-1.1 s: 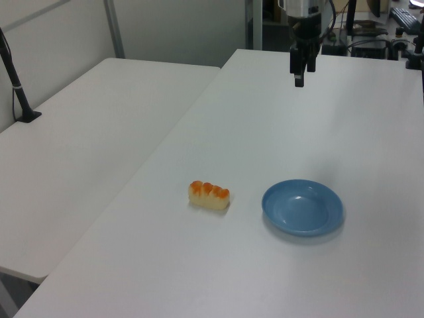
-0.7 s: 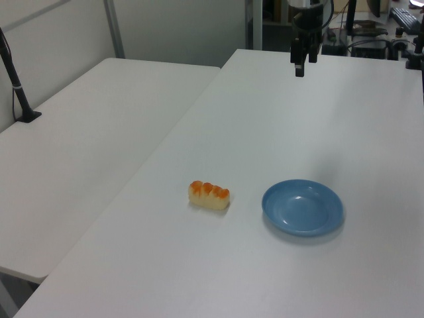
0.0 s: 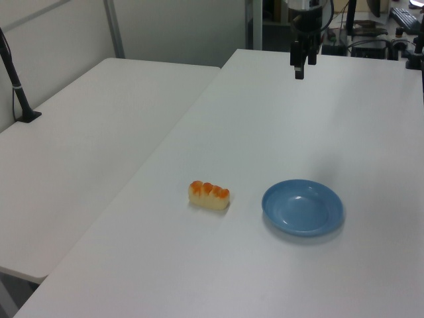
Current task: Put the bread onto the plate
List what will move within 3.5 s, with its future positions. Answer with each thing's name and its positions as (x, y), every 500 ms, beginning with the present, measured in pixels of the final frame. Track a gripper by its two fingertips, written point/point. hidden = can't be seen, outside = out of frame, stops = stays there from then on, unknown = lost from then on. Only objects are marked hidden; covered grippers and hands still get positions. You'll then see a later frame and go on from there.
bread roll: (209, 195) (209, 195) (209, 195) (209, 195) (208, 195) (215, 185) (259, 157) (303, 185)
gripper: (313, 66)/(301, 79) (311, 71)/(300, 84) (279, 94)/(268, 105) (244, 145)/(232, 160) (224, 185)/(210, 203) (211, 186)/(204, 194) (267, 154)/(264, 160) (311, 186)/(309, 194)

